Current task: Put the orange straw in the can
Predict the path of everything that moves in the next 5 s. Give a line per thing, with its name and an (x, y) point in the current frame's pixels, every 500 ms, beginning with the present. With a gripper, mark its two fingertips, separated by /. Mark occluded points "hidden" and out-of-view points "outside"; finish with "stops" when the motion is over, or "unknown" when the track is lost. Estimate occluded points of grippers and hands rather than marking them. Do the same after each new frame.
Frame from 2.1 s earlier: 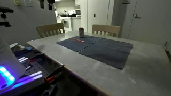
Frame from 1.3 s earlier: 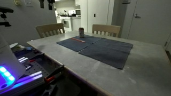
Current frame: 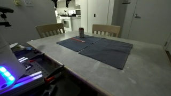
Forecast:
gripper: (67, 7)/(57, 8) (71, 8)/(60, 10) (77, 10)/(68, 12) (80, 15)/(72, 16) (80, 16)/(73, 17) (82, 22)/(77, 23) (84, 28)/(80, 30) (82, 32)/(77, 33) (81, 33)/(76, 34) (80, 36)/(74, 37) (79, 38)/(74, 39)

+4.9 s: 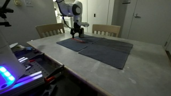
gripper: (79, 37)/(74, 38) (80, 39)/(75, 40) (80, 40)/(77, 41) (79, 40)/(78, 40) (79, 40)/(78, 40) (79, 40)/(78, 40) stops

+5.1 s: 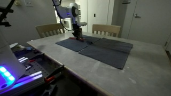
orange straw: (77, 38) (77, 38) (77, 37) (76, 37) (76, 37) (77, 36) (77, 36) (80, 36) (81, 36) (84, 36) (85, 38)
gripper: (78, 39)/(77, 40) (78, 39)/(77, 39) (77, 38)/(77, 38) (77, 37)/(76, 38) (76, 37)/(75, 37) (78, 37)/(77, 37) (78, 37)/(77, 37) (80, 37)/(79, 37) (81, 36)/(80, 36) (84, 36)/(84, 36) (85, 39)/(85, 39)

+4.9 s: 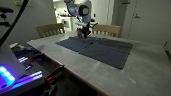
gripper: (86, 38)/(85, 38) (85, 40)/(84, 40) (85, 40)/(85, 40) (85, 40)/(84, 39) (86, 40)/(82, 38) (89, 37)/(83, 36) (88, 35)/(82, 34) (87, 35)/(82, 34) (88, 36)/(82, 35) (88, 37)/(82, 36) (88, 38)/(83, 37)

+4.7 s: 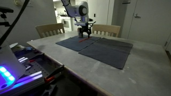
gripper: (89, 38)/(83, 37) (88, 39)/(83, 38) (87, 39)/(84, 38) (87, 39)/(85, 39) (86, 39)/(86, 39) (86, 39)/(86, 39) (86, 39)/(86, 39) (86, 39)/(86, 39) (86, 39)/(85, 39) (87, 38)/(86, 38) (86, 40)/(85, 40)

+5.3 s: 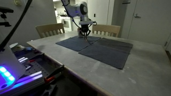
orange straw: (86, 39) (87, 38) (88, 40) (87, 40) (85, 40) (83, 41) (82, 42) (82, 43) (81, 43) (81, 41) (80, 40)
gripper: (86, 39)/(85, 39) (86, 38)/(86, 38) (87, 39)/(87, 39) (86, 40)/(85, 40) (84, 40)/(84, 40) (82, 41)/(81, 41) (82, 42)/(81, 42) (81, 43)/(80, 43) (81, 43)/(80, 43) (81, 43)/(80, 43) (79, 41)/(79, 41)

